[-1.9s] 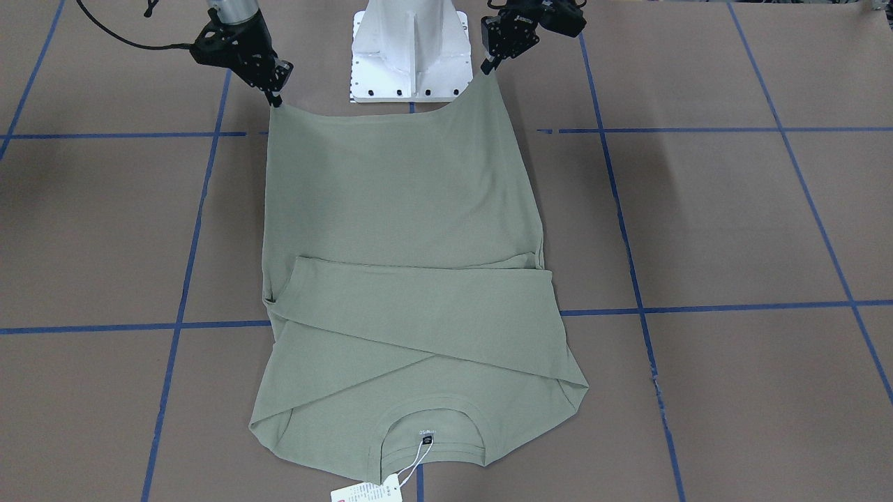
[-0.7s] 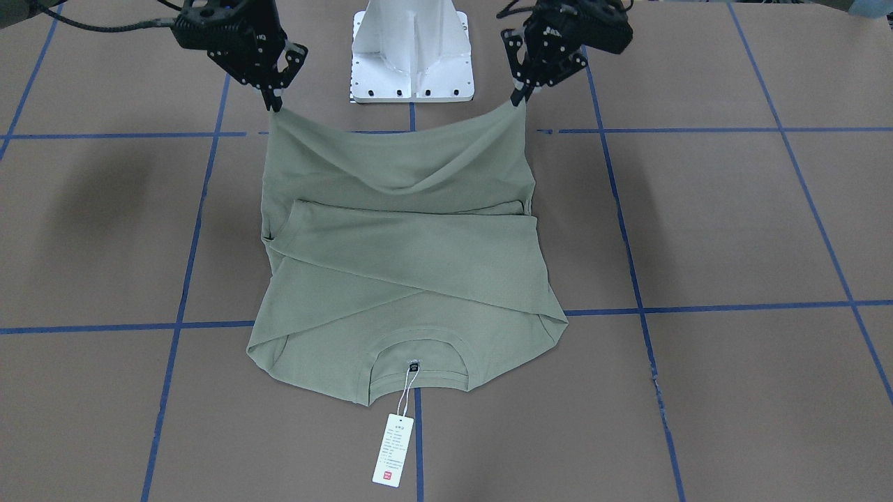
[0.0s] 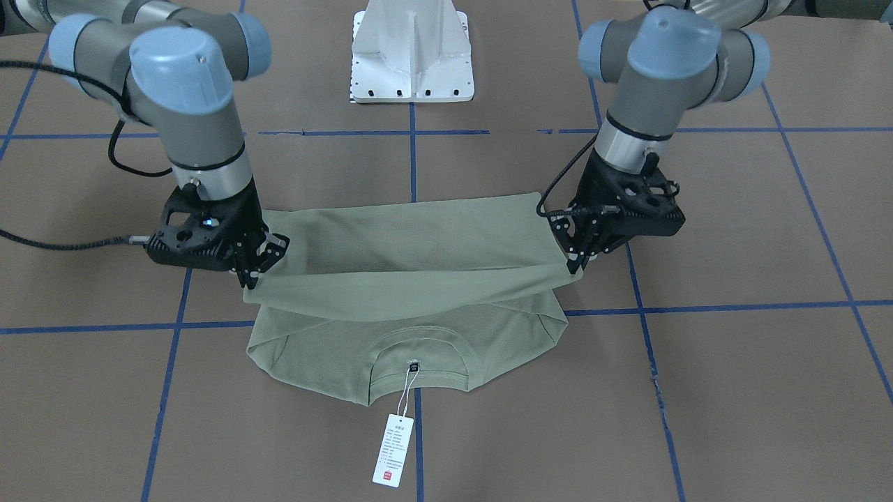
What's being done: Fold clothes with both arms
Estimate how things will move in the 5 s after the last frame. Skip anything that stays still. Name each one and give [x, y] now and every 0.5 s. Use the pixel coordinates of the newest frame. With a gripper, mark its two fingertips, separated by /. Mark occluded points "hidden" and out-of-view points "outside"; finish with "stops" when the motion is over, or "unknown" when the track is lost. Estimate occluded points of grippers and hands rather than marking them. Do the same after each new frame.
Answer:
green long-sleeve shirt: [410, 290] [410, 291] [409, 292] [409, 293] [409, 293] [409, 293] [409, 293] [409, 293] [409, 293] [455, 319] [503, 347]
robot's left gripper: [574, 268]/[572, 268] [572, 328]/[571, 328] [571, 332]/[569, 332] [581, 314]/[549, 309] [570, 238]/[525, 227] [564, 215]/[529, 206] [554, 214]/[528, 209] [533, 206]/[525, 205] [530, 204]/[528, 204] [600, 262]/[599, 262] [671, 387]/[670, 387]
robot's right gripper: [252, 283]/[250, 282] [247, 355]/[245, 355] [252, 361]/[250, 361] [267, 359]/[231, 357] [256, 359]/[195, 361] stops

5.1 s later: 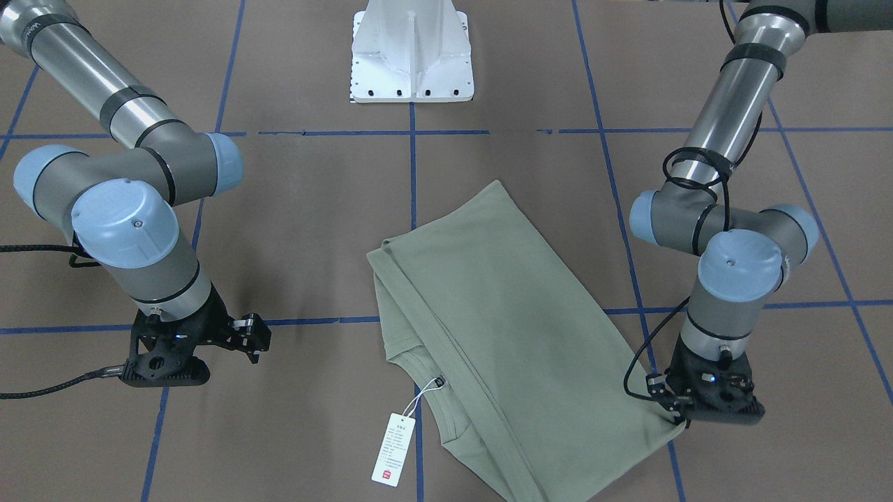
green long-sleeve shirt: [516, 354] [521, 358] [525, 362] [529, 365] [529, 365] [529, 365] [529, 365] [530, 365] [530, 365] [490, 322] [448, 276]
robot's left gripper: [681, 420]/[679, 419] [711, 460]/[683, 453] [730, 426]/[671, 409] stops
robot's right gripper: [254, 359]/[192, 360] [291, 351]/[231, 351] [389, 326]/[339, 314] [408, 305]/[374, 292] [403, 303]/[376, 293] [404, 300]/[379, 291] [402, 299]/[382, 292] [397, 296]/[393, 295] [405, 286]/[404, 286] [381, 207]/[380, 207] [366, 154]/[365, 154]

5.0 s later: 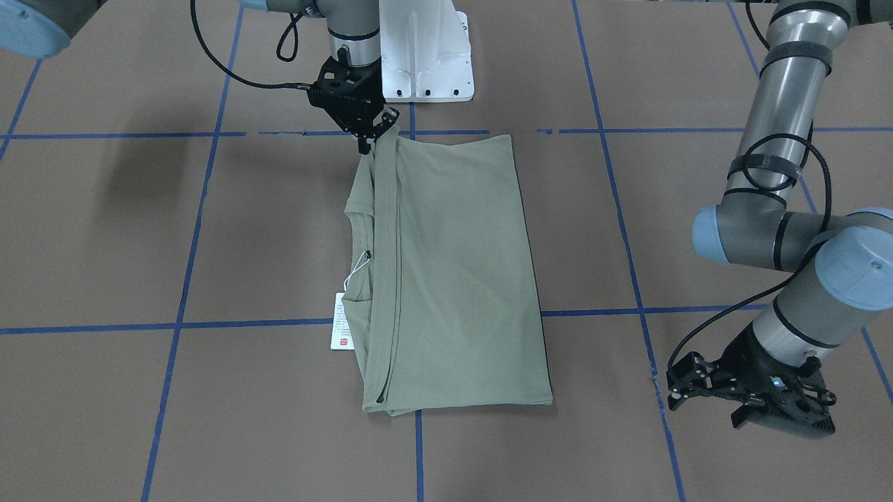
green long-sleeve shirt: [448, 276] [446, 274] [443, 273] [442, 272] [442, 272] [442, 272] [437, 266] [432, 261] stops
robot's right gripper: [366, 154]/[365, 154] [368, 161]/[344, 158] [404, 164]/[357, 166] [403, 159]/[366, 167] [397, 152]/[367, 160] [388, 153]/[373, 157] [376, 149]/[375, 149] [345, 137]/[344, 137] [357, 135]/[338, 136] [371, 165]/[325, 172] [376, 180]/[332, 190]

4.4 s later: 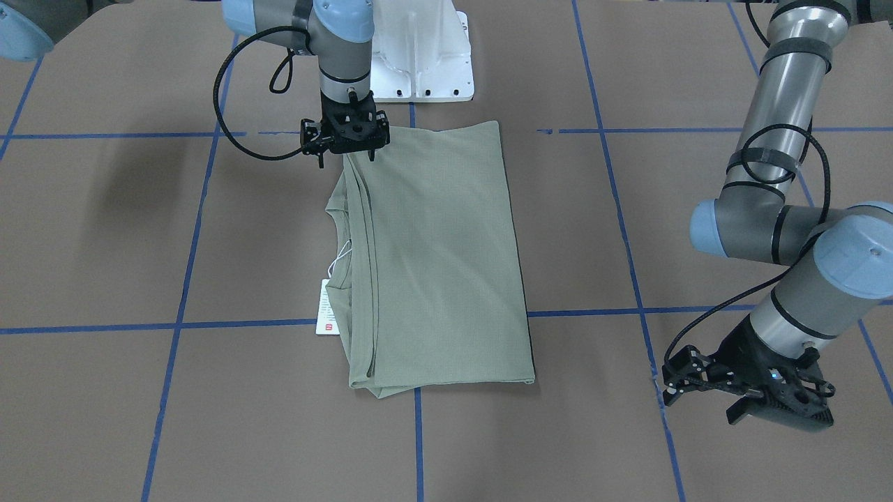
robot's left gripper: [725, 418]/[667, 400] [725, 418]/[667, 400] [725, 418]/[667, 400] [724, 418]/[666, 400] [724, 418]/[665, 399] [724, 417]/[665, 399] [725, 413]/[667, 395] [722, 410]/[665, 391] [722, 410]/[665, 391] [721, 409]/[664, 391] [715, 404]/[658, 385]
robot's right gripper: [370, 161]/[324, 168] [377, 179]/[332, 189] [364, 181]/[320, 189] [337, 192]/[291, 197] [304, 201]/[255, 203] [332, 210]/[282, 215] [356, 238]/[307, 246] [358, 251]/[309, 259] [346, 260]/[298, 269] [304, 281]/[251, 289] [252, 302]/[194, 310]

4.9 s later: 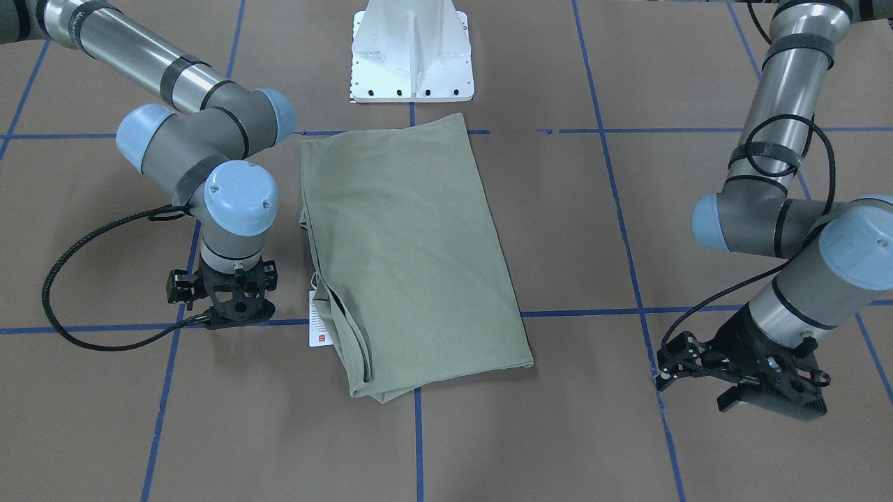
robot's left gripper: [716, 406]/[660, 386] [714, 403]/[658, 383] [715, 402]/[659, 383] [716, 401]/[660, 381] [717, 399]/[661, 379] [713, 397]/[657, 377] [682, 362]/[630, 347] [585, 226]/[544, 212] [509, 143]/[474, 133] [484, 125]/[457, 121] [479, 118]/[455, 117]
robot's right gripper: [251, 298]/[194, 305] [300, 313]/[242, 322] [367, 318]/[314, 330] [365, 322]/[315, 334] [346, 329]/[295, 343] [262, 357]/[205, 376] [258, 360]/[198, 376] [263, 301]/[214, 306] [270, 211]/[231, 210] [296, 183]/[263, 185] [300, 180]/[267, 182]

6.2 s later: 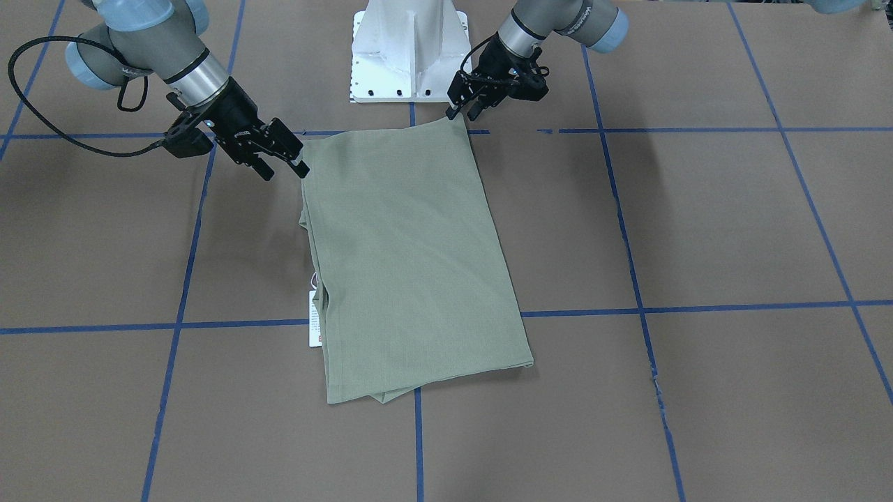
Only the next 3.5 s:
robot's left gripper: [468, 120]/[448, 119] [468, 123]/[448, 121] [466, 123]/[446, 122] [463, 125]/[444, 124] [464, 126]/[444, 125] [461, 127]/[444, 126] [452, 127]/[450, 127] [450, 126]/[449, 126]
robot's right gripper: [306, 177]/[273, 180] [307, 177]/[274, 179] [307, 177]/[275, 179] [307, 177]/[275, 179] [307, 176]/[275, 179] [307, 176]/[275, 179] [312, 175]/[282, 174] [330, 161]/[304, 149]

